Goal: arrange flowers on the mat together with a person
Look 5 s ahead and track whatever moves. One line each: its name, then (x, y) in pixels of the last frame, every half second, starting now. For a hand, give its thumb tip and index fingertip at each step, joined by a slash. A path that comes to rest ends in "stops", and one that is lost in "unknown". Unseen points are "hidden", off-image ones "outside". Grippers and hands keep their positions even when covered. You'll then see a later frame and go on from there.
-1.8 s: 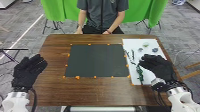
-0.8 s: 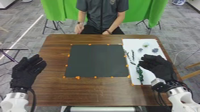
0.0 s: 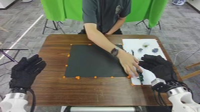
leafy green sprig: (140, 74) (102, 71) (80, 69) stops
left robot hand: (24, 58)/(37, 55) (25, 58)/(38, 56) (26, 59)/(38, 56) (26, 59)/(38, 56) (26, 59)/(39, 57) (25, 60)/(38, 57) (25, 60)/(37, 57) (26, 59)/(38, 57) (28, 60)/(40, 58) (28, 61)/(40, 58) (30, 60)/(42, 57)
right robot hand: (139, 64)/(142, 58) (139, 64)/(142, 58) (141, 64)/(143, 58) (144, 62)/(147, 57) (152, 61)/(154, 55) (166, 61)/(168, 57) (176, 66)/(182, 64) (174, 73)/(183, 71) (166, 78)/(173, 76) (164, 80)/(170, 78) (162, 77)/(166, 76)
human hand on the left: (138, 63)/(142, 72) (103, 61)/(103, 68) (91, 59)/(90, 64) (113, 56)/(114, 58) (117, 46)/(119, 48) (95, 33)/(95, 37) (83, 33)/(81, 36) stops

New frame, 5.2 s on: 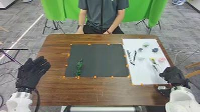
olive green budded stem: (157, 70) (138, 65) (119, 61) (103, 59) (99, 63) (95, 64) (94, 67) stops
right robot hand: (160, 75)/(163, 74) (141, 71)/(144, 69) (122, 67)/(125, 65) (105, 64)/(109, 62) (100, 67)/(104, 65) (96, 68)/(101, 65) (95, 68)/(99, 65) (95, 69)/(97, 66) (94, 70)/(97, 66) (99, 71)/(101, 66) (99, 69)/(102, 64)

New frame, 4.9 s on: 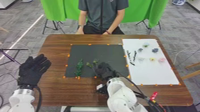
dark forked stem: (132, 58) (132, 58) (132, 58) (132, 58) (132, 58) (132, 58) (119, 64) (111, 68) stops
left robot hand: (31, 57)/(42, 55) (28, 57)/(40, 55) (26, 57)/(38, 55) (23, 57)/(36, 54) (19, 57)/(32, 54) (20, 57)/(33, 54) (20, 57)/(33, 54) (21, 56)/(34, 53) (20, 58)/(33, 54) stops
right robot hand: (95, 71)/(98, 66) (113, 63)/(116, 58) (132, 55)/(134, 51) (146, 49)/(147, 45) (143, 51)/(144, 46) (139, 51)/(141, 47) (137, 52)/(139, 47) (138, 53)/(140, 49) (138, 53)/(140, 49) (139, 52)/(140, 48) (139, 54)/(140, 47)
human hand on the left: (83, 33)/(81, 36) (84, 33)/(82, 36) (85, 33)/(83, 36) (89, 33)/(88, 36) (107, 33)/(110, 34) (122, 47)/(125, 49) (115, 58)/(116, 62) (108, 64)/(108, 68) (102, 55)/(99, 59) (100, 40)/(100, 44) (88, 34)/(86, 36)

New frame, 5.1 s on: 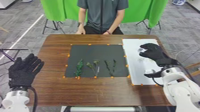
white flower: (141, 59) (141, 59) (141, 59) (137, 59) (117, 54) (85, 56) (76, 66) (76, 69) (75, 69) (74, 65) (73, 63)
left robot hand: (19, 58)/(32, 54) (19, 58)/(32, 54) (19, 58)/(32, 55) (18, 59)/(31, 55) (18, 60)/(31, 57) (24, 59)/(36, 55) (30, 57)/(42, 54) (32, 57)/(44, 54) stops
right robot hand: (140, 54)/(140, 46) (142, 60)/(141, 51) (139, 64)/(136, 58) (137, 62)/(135, 59) (117, 54)/(115, 51) (85, 55)/(81, 53) (76, 65)/(72, 62) (75, 67)/(71, 64) (74, 67)/(70, 64) (72, 66)/(70, 62) (72, 65)/(70, 61)

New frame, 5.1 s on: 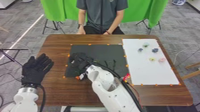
yellow flower: (152, 59) (152, 59) (152, 59) (152, 59) hidden (152, 59) (152, 59) (129, 58) (105, 57) (83, 56) (82, 57)
left robot hand: (32, 57)/(44, 54) (32, 57)/(44, 54) (32, 58)/(43, 55) (29, 59)/(41, 56) (23, 58)/(36, 55) (18, 58)/(31, 54) (13, 59)/(27, 54) (14, 59)/(28, 54) stops
right robot hand: (72, 65)/(70, 61) (69, 66)/(68, 60) (71, 65)/(69, 59) (81, 52)/(82, 45) (135, 40)/(134, 32) (151, 48)/(150, 38) (152, 52)/(152, 42) (151, 54)/(150, 43) (149, 55)/(149, 44) (147, 55)/(147, 45) (151, 53)/(151, 44)
human hand on the left: (85, 33)/(83, 35) (85, 33)/(83, 35) (85, 33)/(83, 35) (85, 33)/(83, 35) (86, 32)/(84, 34) (98, 26)/(99, 30) (148, 51)/(151, 58) (135, 54)/(136, 61) (117, 55)/(116, 61) (100, 56)/(97, 61) (91, 48)/(89, 51)

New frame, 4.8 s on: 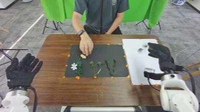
pink flower: hidden (162, 60) (162, 60) (162, 60) (161, 61) (144, 61) (116, 57) (97, 58) (93, 61) (93, 62) (93, 63)
left robot hand: (15, 58)/(29, 54) (15, 58)/(29, 54) (15, 59)/(28, 54) (15, 59)/(28, 55) (15, 59)/(29, 55) (17, 59)/(30, 55) (20, 59)/(32, 54) (22, 58)/(35, 54) (25, 59)/(37, 55) stops
right robot hand: (148, 54)/(148, 44) (157, 51)/(158, 43) (157, 57)/(160, 48) (158, 61)/(161, 53) (159, 64)/(161, 58) (144, 62)/(144, 59) (117, 59)/(116, 55) (99, 59)/(97, 55) (95, 62)/(93, 58) (94, 64)/(92, 59) (94, 65)/(92, 59)
human hand on the left: (90, 53)/(87, 55) (93, 37)/(91, 43) (86, 34)/(83, 38) (83, 33)/(81, 35) stops

